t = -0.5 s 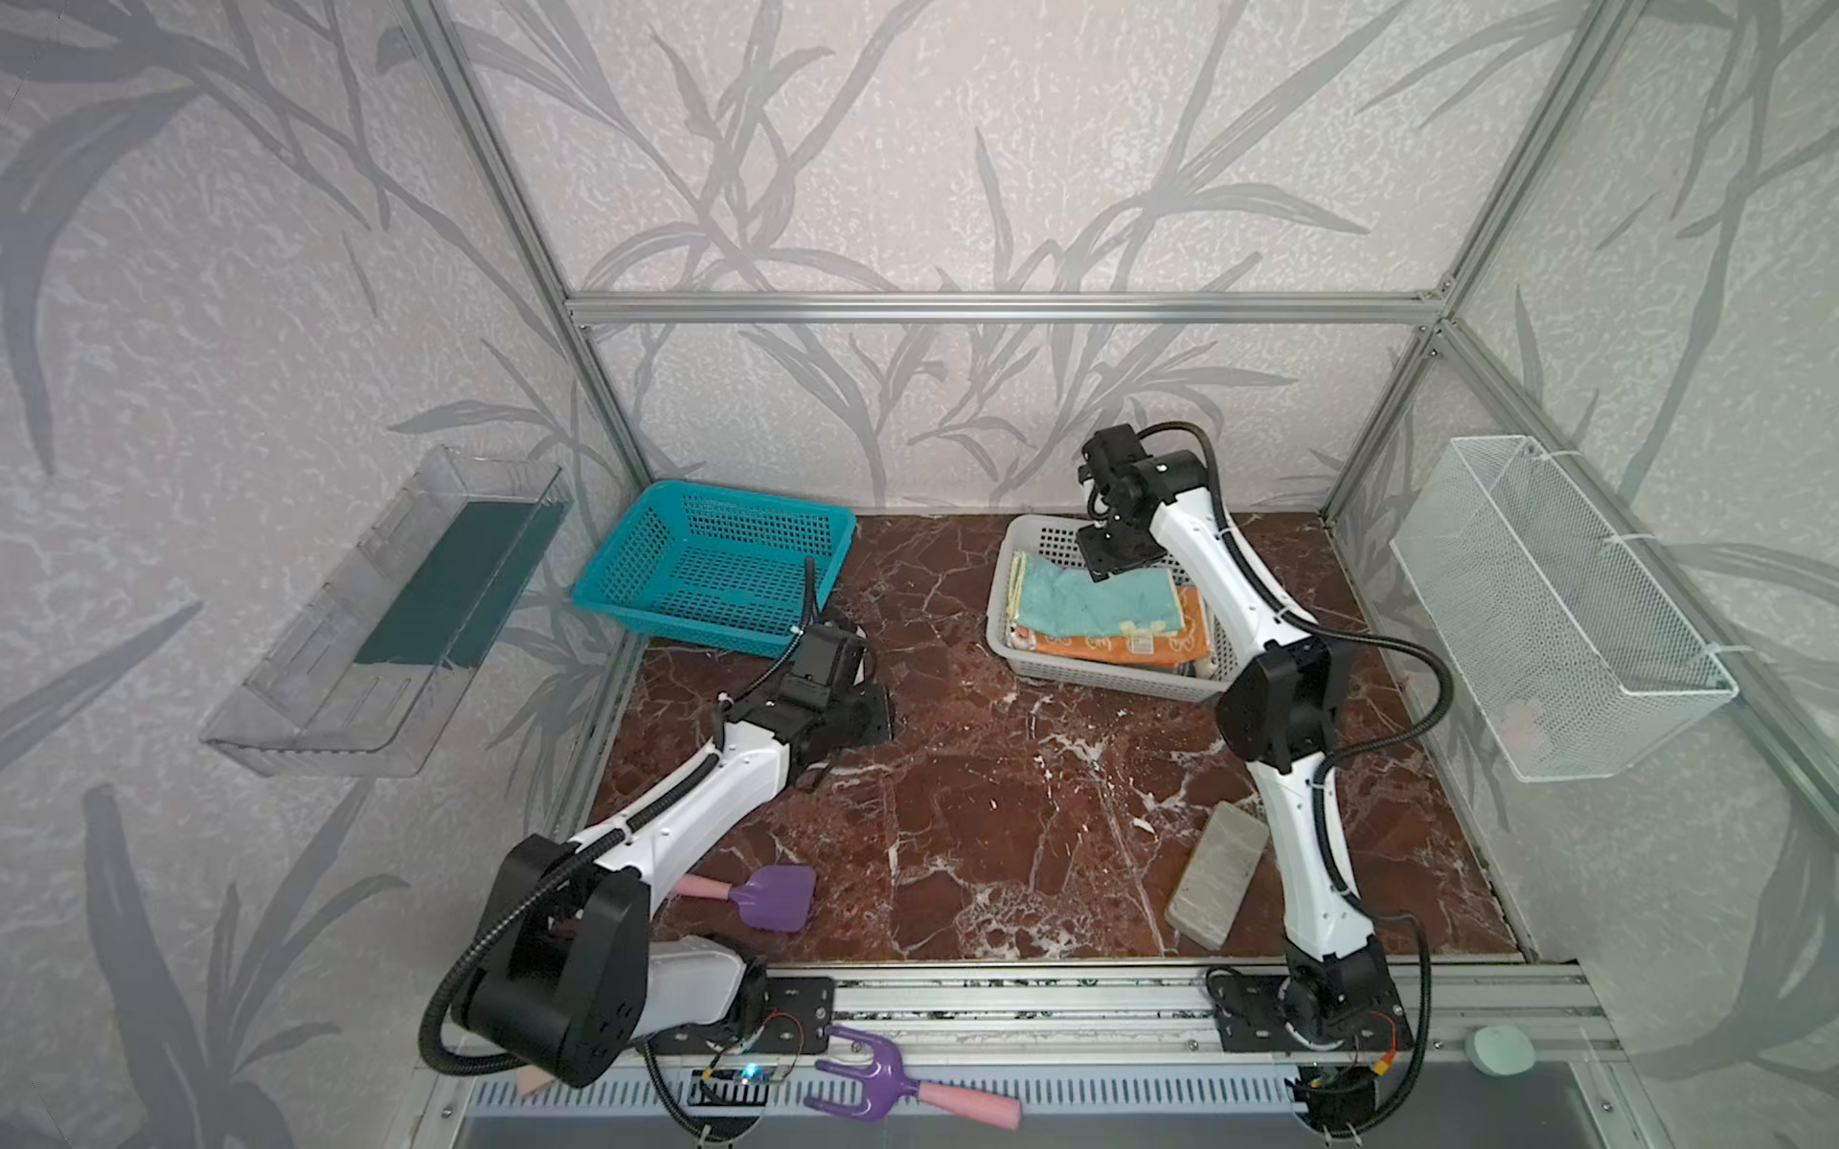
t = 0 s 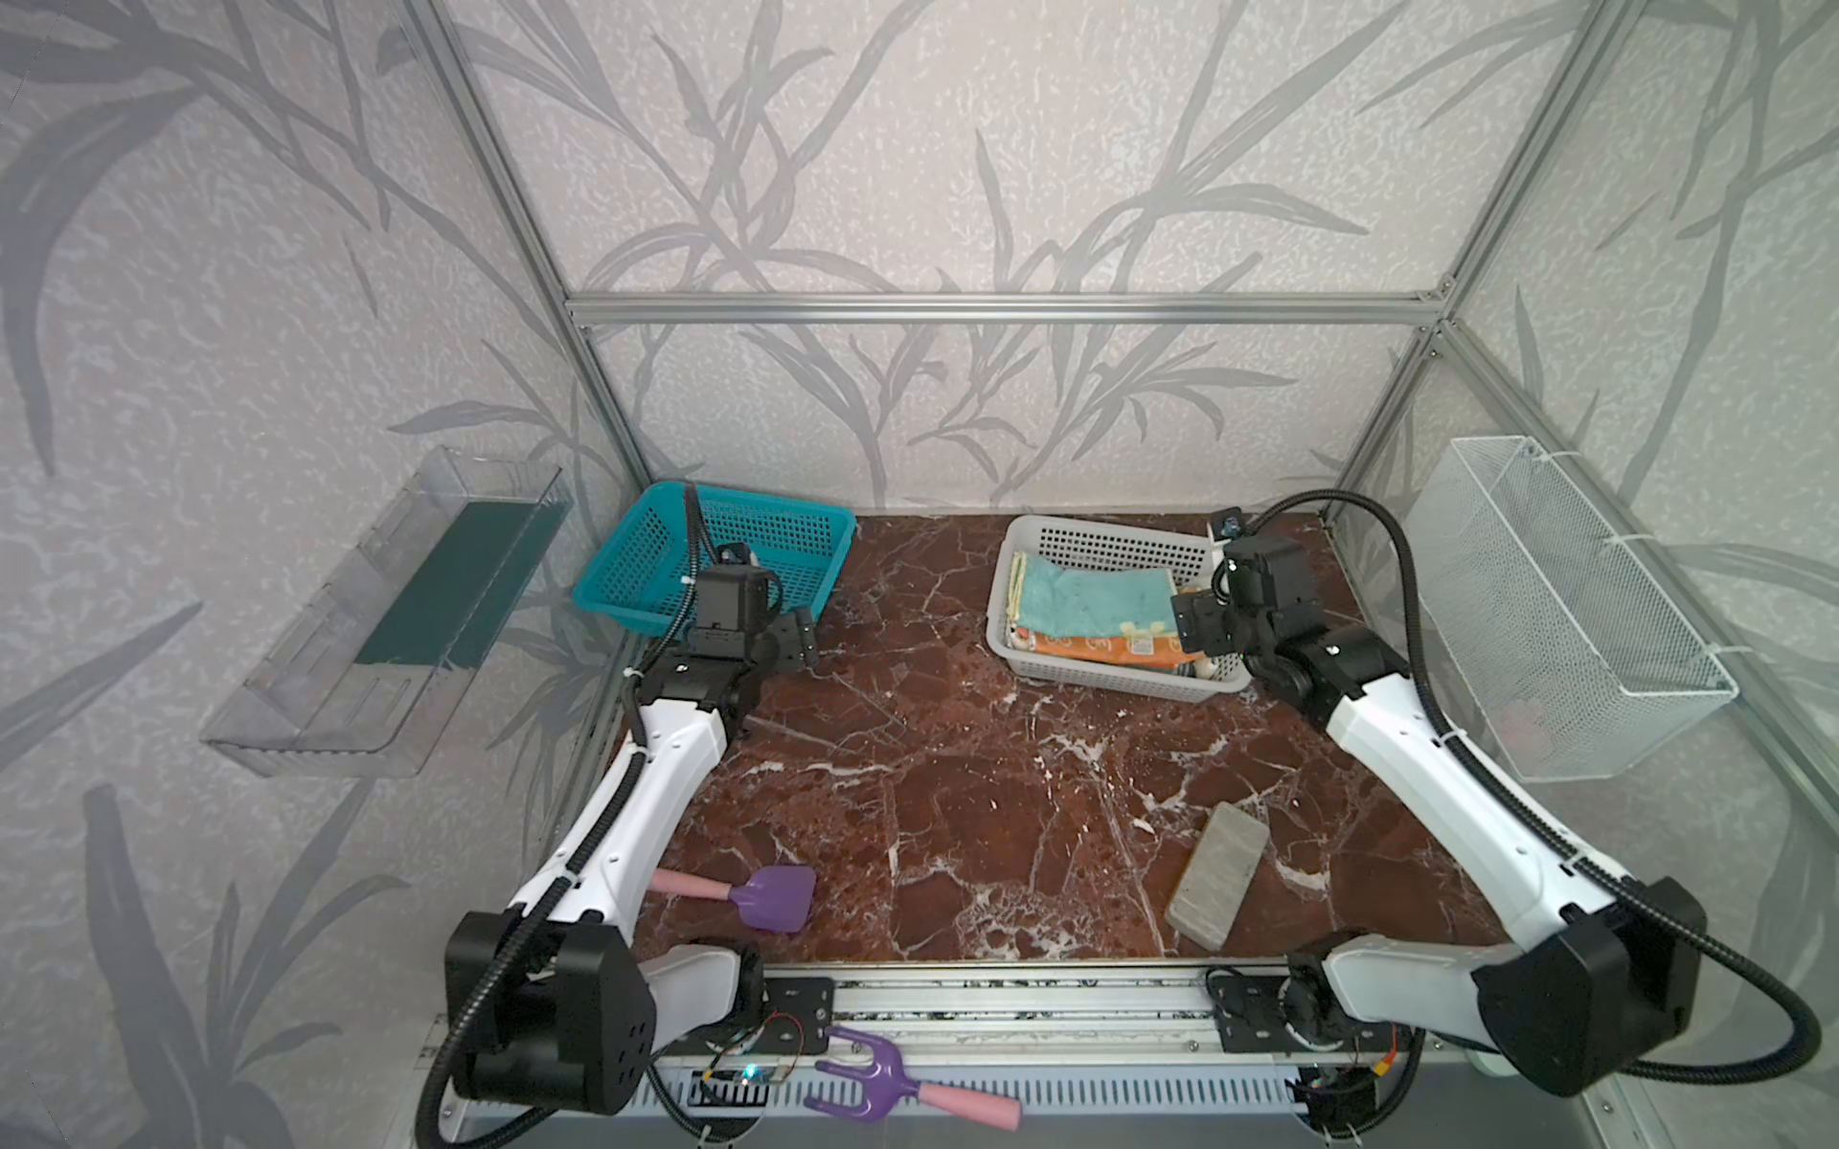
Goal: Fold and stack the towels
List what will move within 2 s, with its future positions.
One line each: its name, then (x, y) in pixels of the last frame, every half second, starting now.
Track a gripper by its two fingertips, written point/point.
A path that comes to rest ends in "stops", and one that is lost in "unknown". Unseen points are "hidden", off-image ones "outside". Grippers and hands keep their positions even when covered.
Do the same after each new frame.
robot's left gripper: (740, 637)/(803, 626) (694, 709)/(766, 694) (718, 682)/(787, 672) stops
robot's right gripper: (1191, 601)/(1272, 585) (1236, 675)/(1315, 677) (1219, 647)/(1292, 655) (1204, 636)/(1275, 639) (1190, 634)/(1260, 631)

